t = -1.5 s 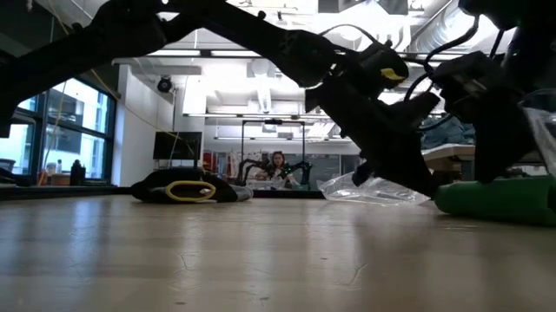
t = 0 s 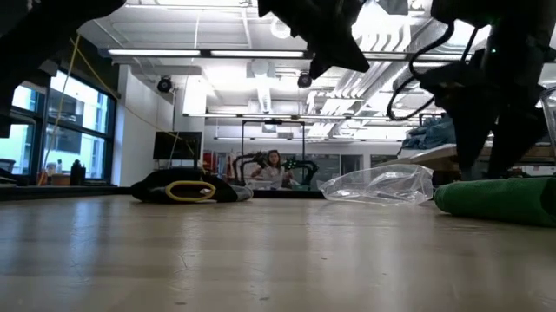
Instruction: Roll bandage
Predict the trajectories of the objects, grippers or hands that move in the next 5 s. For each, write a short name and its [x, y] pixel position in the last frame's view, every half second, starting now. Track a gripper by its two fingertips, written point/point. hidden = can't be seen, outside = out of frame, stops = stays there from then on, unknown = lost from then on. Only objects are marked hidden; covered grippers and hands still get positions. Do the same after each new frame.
green bandage roll: [502, 200] [445, 196] [388, 192] [331, 187] [284, 195] [257, 201] [260, 201] [261, 202] [265, 203] [274, 205] [276, 202]
robot's left gripper: [367, 70]/[367, 70] [368, 71]/[368, 71] [248, 80]/[248, 80] [155, 76]/[155, 76] [143, 76]/[143, 76] [133, 85]/[133, 85] [134, 89]/[134, 89] [145, 95]/[145, 95] stops
robot's right gripper: [461, 167]/[487, 177] [467, 208]/[495, 214] [445, 203]/[449, 205] [312, 190]/[317, 193] [226, 193]/[248, 205] [238, 181]/[270, 196] [253, 173]/[285, 186] [207, 102]/[237, 129] [213, 156]/[213, 156] [251, 181]/[251, 181] [321, 179]/[321, 179]

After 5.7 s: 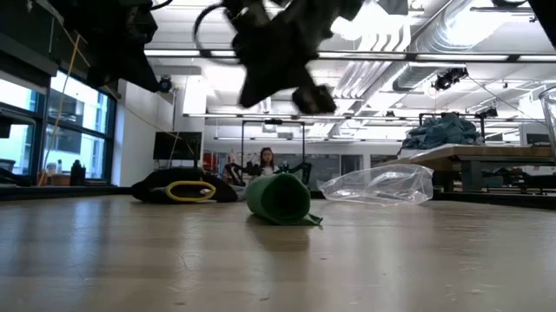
green bandage roll: [280, 199] [296, 198] [313, 196] [323, 198] [328, 199] stops
clear plastic bag: [381, 185] [381, 185] [381, 185] [381, 185] [381, 185] [381, 185] [381, 185] [374, 183] [356, 110] [308, 16] [287, 12]
robot's left gripper: [158, 91]/[158, 91] [158, 95]/[158, 95] [159, 112]/[159, 112] [170, 113]/[170, 113] [195, 89]/[195, 89] [280, 108]/[285, 97] [332, 160]/[335, 167] [323, 185]/[325, 195] [295, 93]/[295, 93] [235, 1]/[235, 1] outside
robot's right gripper: [245, 101]/[245, 101] [249, 166]/[249, 166] [320, 189]/[320, 189] [358, 183]/[358, 183] [408, 111]/[408, 111] [394, 94]/[395, 95] [419, 104]/[427, 108] [421, 104]/[428, 108] [399, 74]/[407, 81] outside/[355, 11] outside

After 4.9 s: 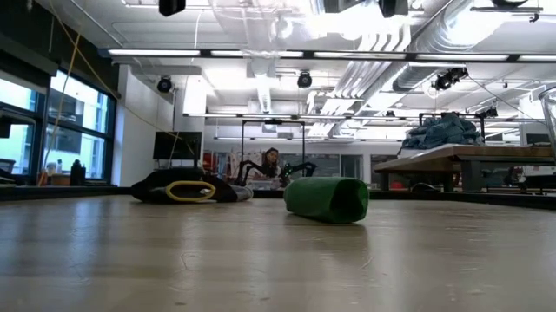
clear plastic bag: [287, 12] [290, 11] [291, 12] [291, 11] [304, 9] [324, 6] [335, 4] [324, 2] [313, 2] hidden hidden
robot's right gripper: outside outside outside outside/[337, 1] outside outside outside outside/[320, 1] outside/[312, 15] outside/[311, 3] outside

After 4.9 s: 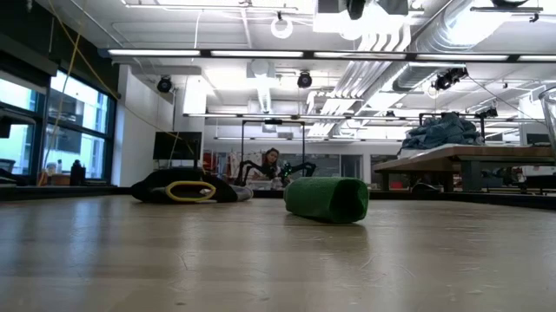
green bandage roll: [328, 199] [328, 199] [328, 199] [328, 199] [328, 199] [329, 200] [330, 200] hidden hidden hidden [347, 7]
clear plastic bag: hidden hidden hidden [346, 5] [349, 62] [368, 87] [391, 101] [380, 108] [359, 113] [336, 111] [315, 83]
robot's left gripper: outside outside outside outside [226, 27]/[229, 16] [304, 60]/[293, 58] [336, 164]/[304, 179] [341, 205]/[313, 220] [328, 38]/[327, 37] outside outside
robot's right gripper: outside outside outside outside [384, 60]/[384, 60] [394, 105]/[394, 105] [418, 85]/[418, 85] [413, 78]/[413, 78] [411, 116]/[411, 116] [364, 90]/[364, 90] [355, 62]/[355, 62]

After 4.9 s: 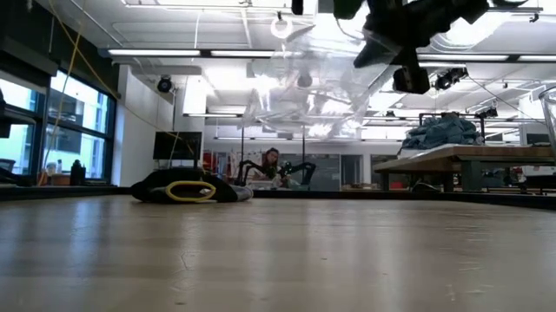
green bandage roll: [348, 3] [342, 26] [325, 46] [321, 79] [318, 82] [319, 70] [323, 70] [327, 72] [282, 82] [264, 59] [251, 49]
clear plastic bag: [310, 85] [333, 76] [342, 81] [341, 76] [342, 68] [342, 56] [348, 55] [353, 57] [307, 67] [294, 50] [270, 44]
robot's left gripper: outside [356, 11]/[357, 9] [340, 39]/[340, 35] [329, 33]/[330, 18] [250, 38]/[242, 23] [268, 40]/[263, 27] [281, 32]/[276, 19] [287, 30]/[287, 29] [241, 18]/[241, 18] outside outside
robot's right gripper: [355, 65]/[355, 65] [359, 48]/[359, 48] [355, 33]/[355, 33] [354, 27]/[354, 27] [356, 12]/[356, 12] outside outside outside outside outside outside

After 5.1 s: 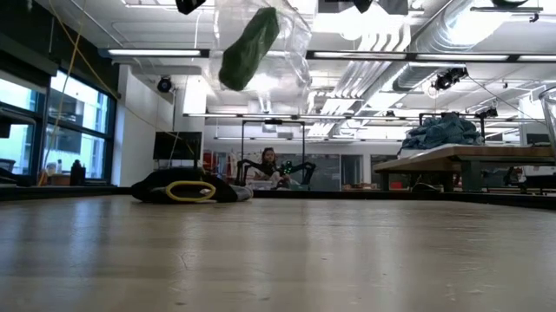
green bandage roll: [248, 49] [242, 42] [238, 53] [240, 57] [238, 57] [237, 65] [231, 89] [199, 98] [241, 95] [283, 96] [314, 71]
clear plastic bag: [262, 45] [256, 45] [254, 50] [256, 53] [255, 54] [255, 58] [250, 69] [227, 68] [258, 63] [303, 64] [335, 50]
robot's left gripper: outside outside outside outside outside outside [183, 14]/[183, 14] [195, 6]/[195, 6] [210, 2]/[210, 2] [253, 12]/[253, 12] outside
robot's right gripper: outside outside/[318, 10] outside outside/[308, 2] [306, 9]/[300, 23] [304, 12]/[304, 13] [321, 22]/[321, 22] [316, 16]/[316, 16] outside outside outside

